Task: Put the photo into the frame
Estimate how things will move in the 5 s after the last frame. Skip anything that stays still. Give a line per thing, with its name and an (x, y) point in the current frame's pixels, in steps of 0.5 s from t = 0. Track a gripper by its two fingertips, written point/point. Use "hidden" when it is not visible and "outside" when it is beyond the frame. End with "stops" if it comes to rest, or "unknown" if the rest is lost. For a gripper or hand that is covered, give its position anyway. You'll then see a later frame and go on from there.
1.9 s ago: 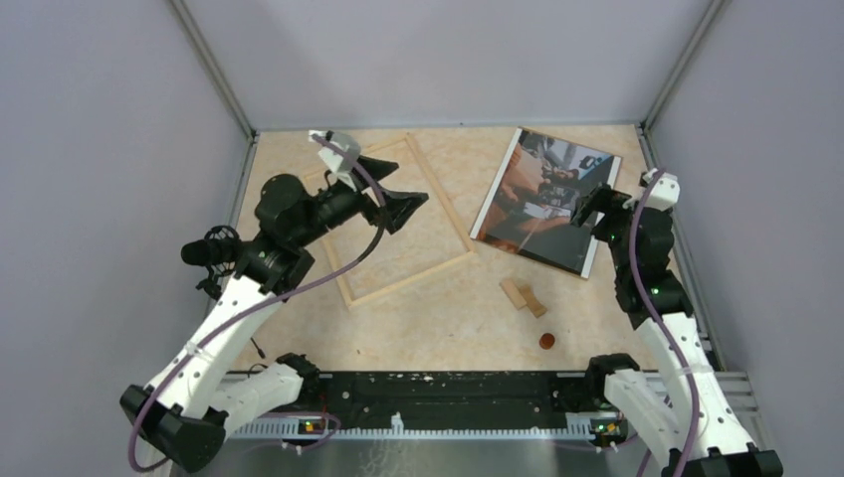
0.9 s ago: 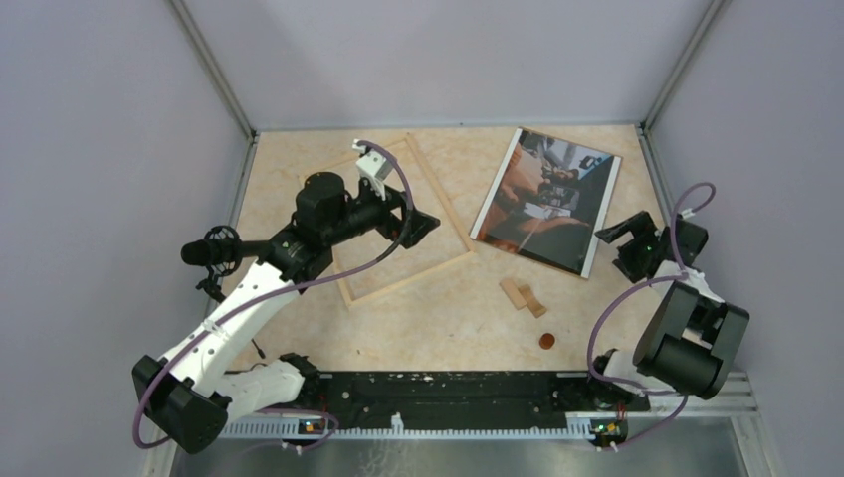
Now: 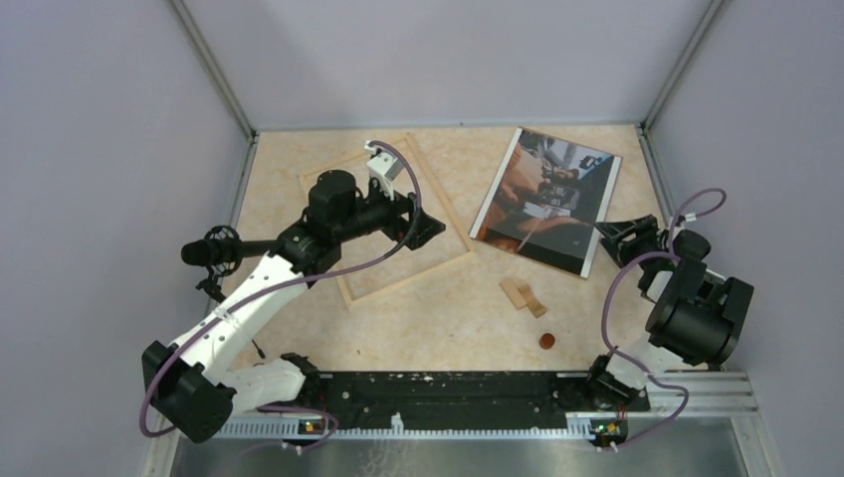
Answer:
clear plastic sheet: (547, 200) (547, 200) (558, 191) (573, 172) (492, 194) (387, 211) (385, 214) (381, 216) stops
robot's left gripper: (419, 206)/(444, 225) (422, 211)/(447, 228) (421, 211)/(447, 228) (408, 207)/(438, 220) (364, 191)/(399, 203) (345, 184)/(382, 194) (354, 186)/(390, 196) (363, 189)/(398, 199) (369, 191)/(403, 201) (377, 195)/(409, 204) (373, 193)/(404, 198)
robot's right gripper: (598, 224)/(602, 237) (590, 215)/(589, 225) (584, 219)/(584, 219) (617, 169)/(617, 169) (488, 143)/(488, 143) (435, 181)/(436, 181) (453, 209)/(456, 213) (439, 214)/(443, 219) (433, 218)/(438, 223) (425, 214)/(430, 218) (424, 204)/(427, 206)

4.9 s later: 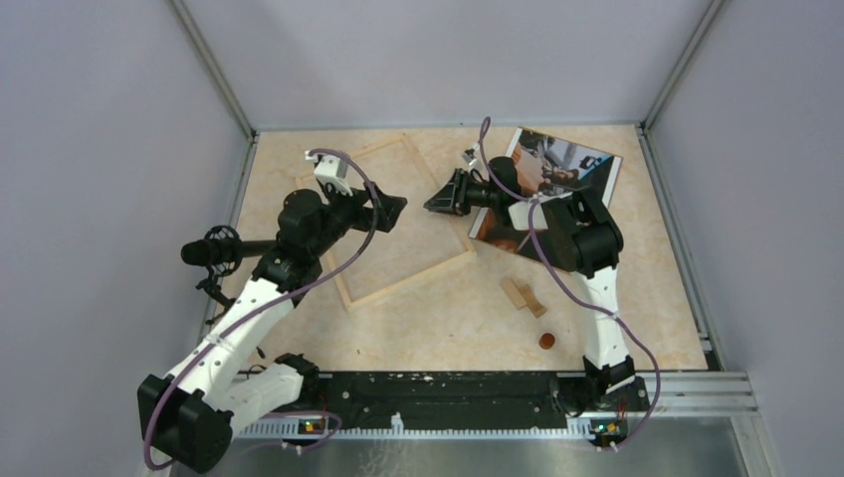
robot's right gripper: (424, 205)/(427, 208) (423, 192)/(425, 193) (424, 189)/(424, 189) (428, 191)/(428, 191) (427, 186)/(427, 186) (427, 186)/(427, 186) (427, 183)/(427, 184) (426, 181)/(426, 181) (423, 183)/(423, 183) (423, 177)/(423, 177) (419, 170)/(419, 171)

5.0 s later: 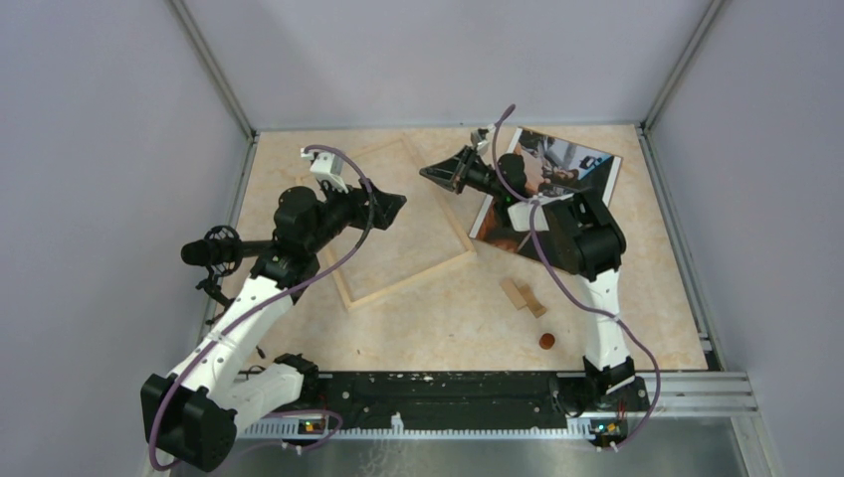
robot's right gripper: (419, 170)/(419, 171) (418, 176)/(418, 176) (418, 183)/(418, 183) (419, 182)/(419, 183) (423, 186)/(423, 186) (424, 186)/(424, 186) (427, 186)/(427, 186) (426, 186)/(426, 186) (426, 189)/(426, 189) (427, 194)/(427, 195) (426, 197)/(426, 197)

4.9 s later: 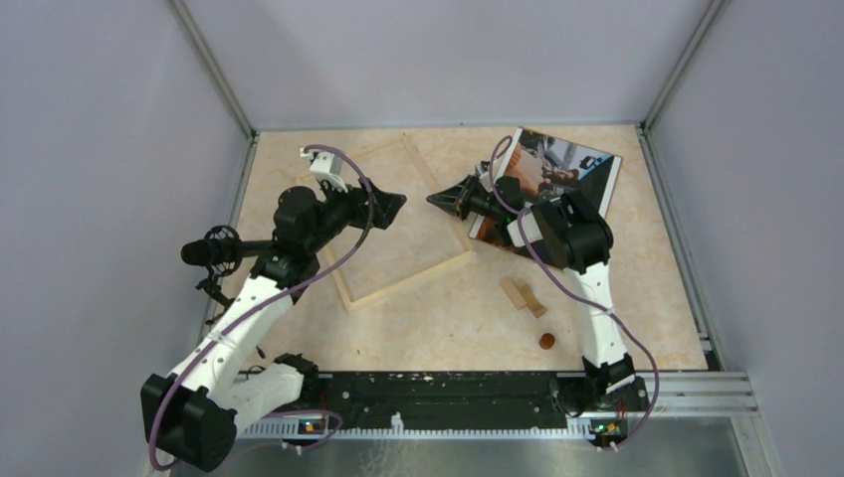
robot's left gripper: (374, 191)/(404, 195) (374, 191)/(404, 195) (375, 191)/(404, 195) (374, 189)/(403, 194) (374, 189)/(403, 194) (374, 189)/(403, 194) (381, 192)/(410, 199) (444, 221)/(470, 228) (493, 226)/(521, 232) (493, 237)/(522, 241) (494, 237)/(522, 241)
robot's right gripper: (426, 197)/(426, 197) (426, 200)/(426, 201) (425, 204)/(426, 206) (424, 202)/(428, 207) (418, 196)/(435, 203) (426, 199)/(456, 201) (548, 203)/(578, 215) (579, 246)/(597, 267) (576, 251)/(595, 271) stops

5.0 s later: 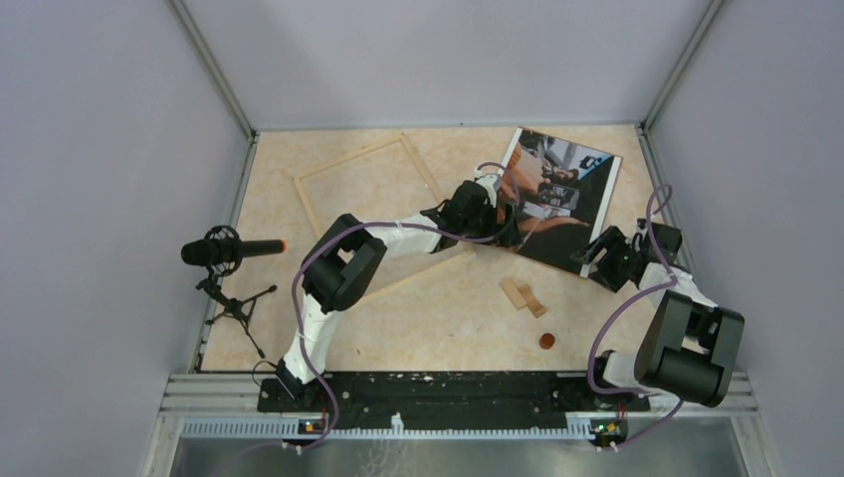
printed photo: (547, 200) (547, 200) (546, 198) (544, 197) (541, 194) (541, 194) (541, 194) (540, 192) (537, 182) (549, 183) (559, 196)
robot's right gripper: (573, 256)/(589, 274) (573, 253)/(588, 270) (573, 250)/(587, 268) (574, 251)/(583, 266) (572, 243)/(582, 261) (581, 231)/(594, 249) (578, 222)/(589, 237) (576, 218)/(588, 233) (558, 222)/(567, 239) (557, 227)/(562, 251) (564, 234)/(563, 264)

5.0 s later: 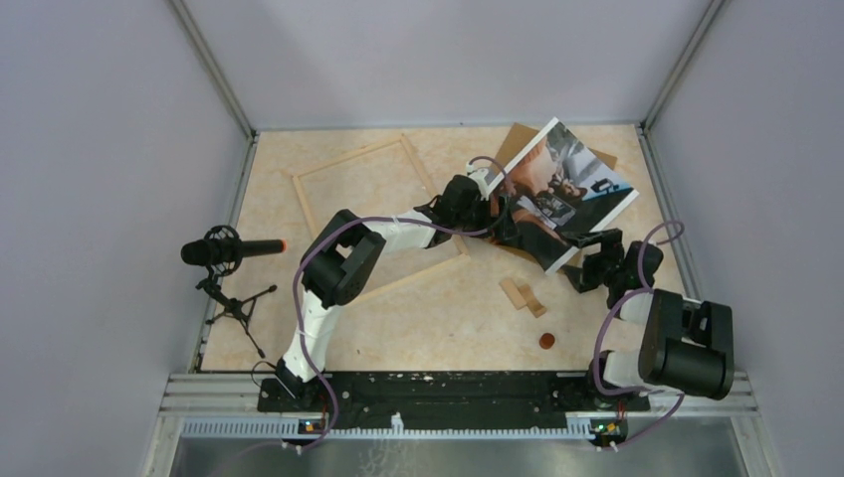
printed photo: (559, 196) (563, 214) (564, 217) (564, 214) (579, 191) (559, 170) (431, 195) (386, 215) stops
robot's left gripper: (492, 232)/(519, 233) (492, 232)/(519, 233) (493, 232)/(519, 233) (493, 232)/(519, 233) (489, 228)/(517, 228) (353, 137)/(385, 152) (265, 146)/(298, 160) (286, 145)/(323, 158) (338, 143)/(380, 154) (383, 165)/(423, 177) (385, 171)/(425, 185)
robot's right gripper: (564, 234)/(563, 264) (576, 243)/(585, 275) (554, 262)/(560, 289) (547, 254)/(549, 270) (575, 217)/(575, 218) (548, 112)/(549, 112) (389, 223)/(389, 222) (372, 272)/(394, 238) (440, 231)/(467, 230) (464, 234)/(477, 242) (462, 237)/(469, 241)

